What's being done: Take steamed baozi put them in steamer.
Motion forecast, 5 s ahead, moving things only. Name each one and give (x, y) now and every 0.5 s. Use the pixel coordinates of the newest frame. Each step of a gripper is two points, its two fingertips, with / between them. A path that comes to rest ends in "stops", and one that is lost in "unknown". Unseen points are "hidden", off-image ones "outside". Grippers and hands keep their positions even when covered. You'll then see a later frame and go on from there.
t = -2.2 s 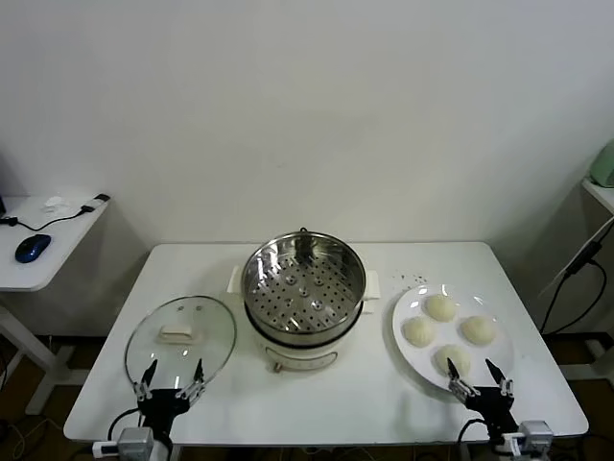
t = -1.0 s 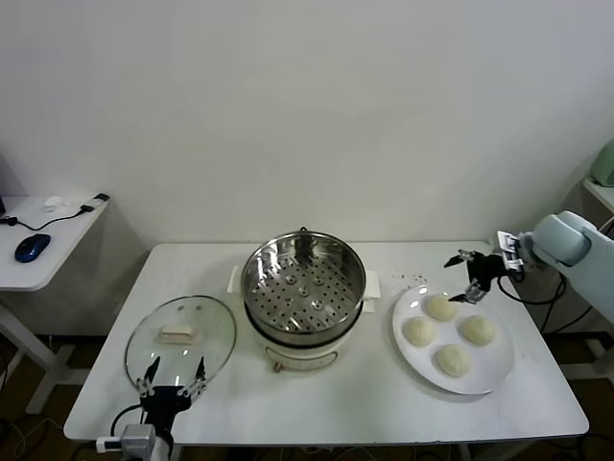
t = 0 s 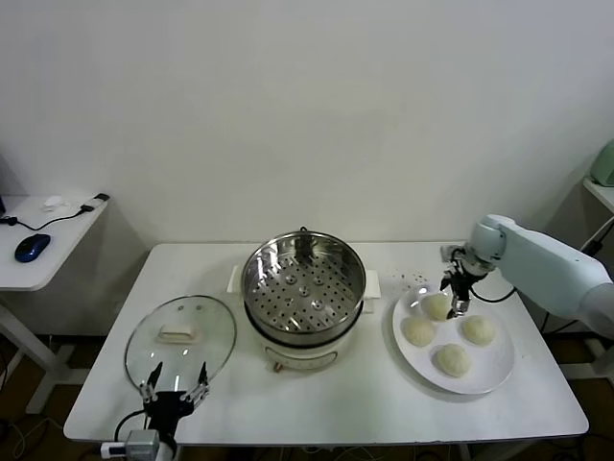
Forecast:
white baozi: (438, 306) (437, 305) (404, 278) (371, 251) (336, 252) (314, 259) (306, 262) stops
robot's right gripper: (444, 292)/(450, 321) (444, 293)/(449, 318) (438, 279)/(446, 302) (371, 223)/(392, 246) (322, 251)/(351, 261) (302, 255)/(330, 261) (295, 256)/(327, 263) (353, 220)/(383, 242) (418, 278)/(432, 312) (422, 307)/(428, 340) (421, 317)/(425, 344)

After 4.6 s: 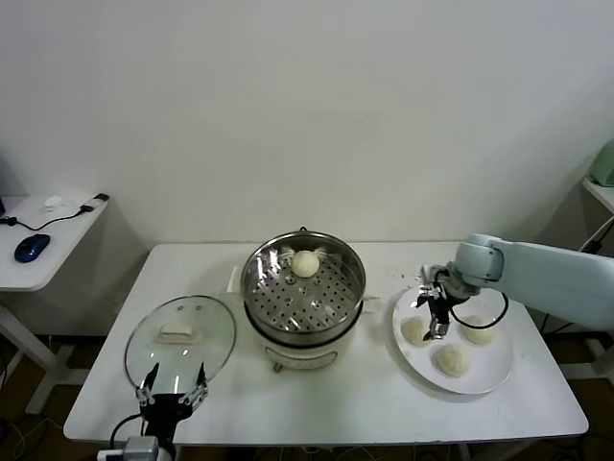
white baozi: (417, 330) (416, 328) (403, 288) (374, 250) (337, 265) (300, 279) (278, 288) stops
robot's right gripper: (422, 310)/(427, 342) (420, 317)/(424, 342) (420, 279)/(426, 303) (340, 228)/(344, 255) (291, 259)/(293, 285) (284, 275)/(284, 300) (287, 265)/(290, 298) (382, 242)/(395, 275) (454, 312)/(470, 348) (455, 340)/(466, 376) (453, 346)/(461, 377)

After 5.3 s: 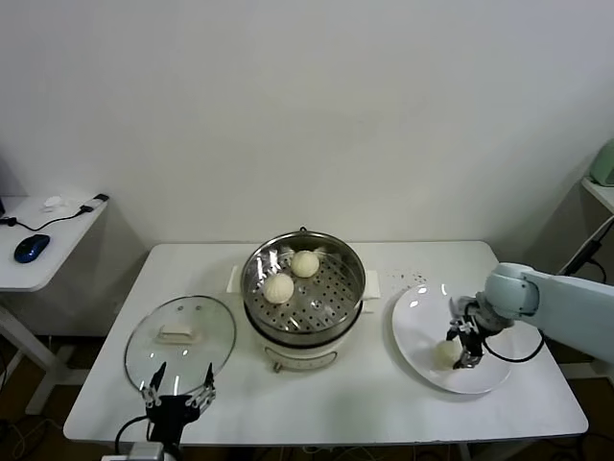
white baozi: (448, 354) (404, 254) (361, 280) (318, 306) (301, 317) stops
white baozi: hidden (478, 329) (478, 329) (478, 329) (478, 329) (478, 329) (478, 329) (478, 329) (478, 329) (475, 326) (446, 272)
robot's right gripper: (451, 340)/(458, 367) (397, 242)/(413, 266) (320, 277)/(349, 289) (293, 316)/(323, 322) (282, 309)/(321, 316) (364, 245)/(398, 268) (476, 273)/(496, 307) (490, 311)/(501, 344) (483, 315)/(491, 348) (480, 315)/(486, 340) (450, 261)/(456, 286)

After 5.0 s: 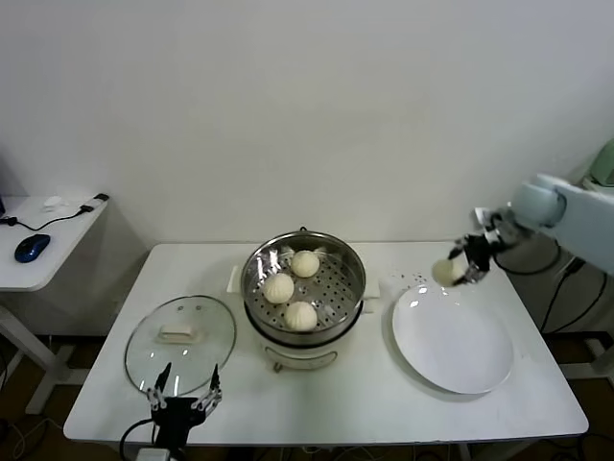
white baozi: (446, 272) (361, 259) (339, 270) (333, 286) stops
robot's left gripper: (168, 363)/(214, 364) (166, 361)/(211, 362) (165, 361)/(211, 362) (165, 360)/(210, 361) (166, 358)/(212, 359) (164, 347)/(211, 347) (155, 335)/(202, 336) (123, 333)/(171, 338) (141, 332)/(166, 348) (154, 323)/(167, 341) (160, 311)/(169, 330)
robot's right gripper: (450, 261)/(456, 286) (360, 239)/(365, 265) (344, 269)/(349, 295) (338, 273)/(344, 303) (336, 241)/(340, 275) (372, 162)/(351, 191) (446, 197)/(411, 210) (472, 305)/(436, 307) (474, 335)/(438, 335) (478, 341)/(441, 340) (478, 341)/(440, 341)

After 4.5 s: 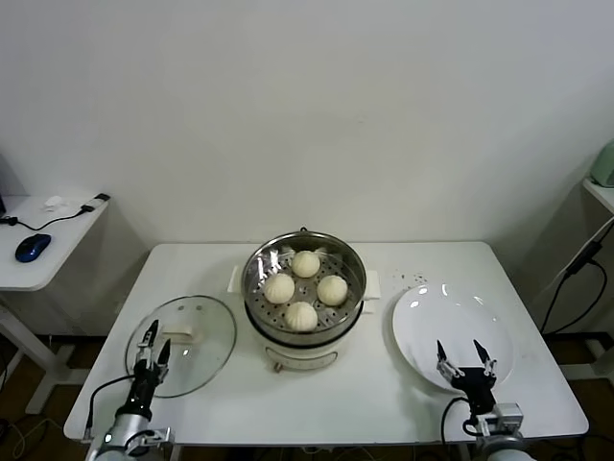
glass lid with white handle: (180, 346) (180, 346) (180, 346) (174, 345) (152, 326) (188, 291) (259, 283) (297, 280) (303, 282) stops
robot's left gripper: (154, 323)/(167, 341) (160, 311)/(169, 330) (165, 318)/(169, 326) (165, 323)/(166, 325) (127, 304)/(128, 306) (159, 262)/(160, 264) (243, 253)/(244, 255) (285, 249)/(286, 251) (287, 251)/(288, 253) (288, 250)/(289, 254) (286, 245)/(292, 267)

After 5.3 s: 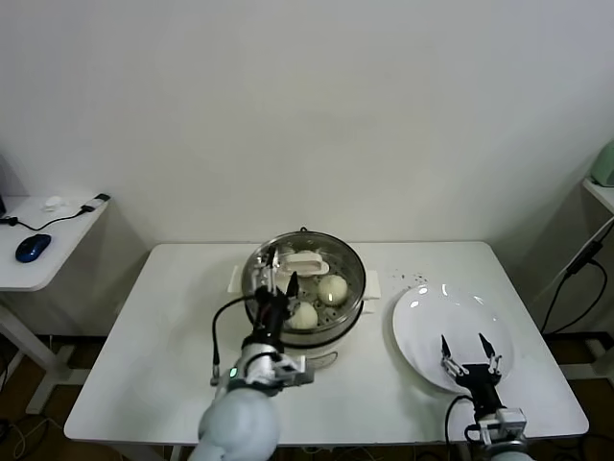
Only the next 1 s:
robot's left gripper: (274, 245)/(293, 273) (174, 260)/(219, 272) (148, 312)/(190, 313)

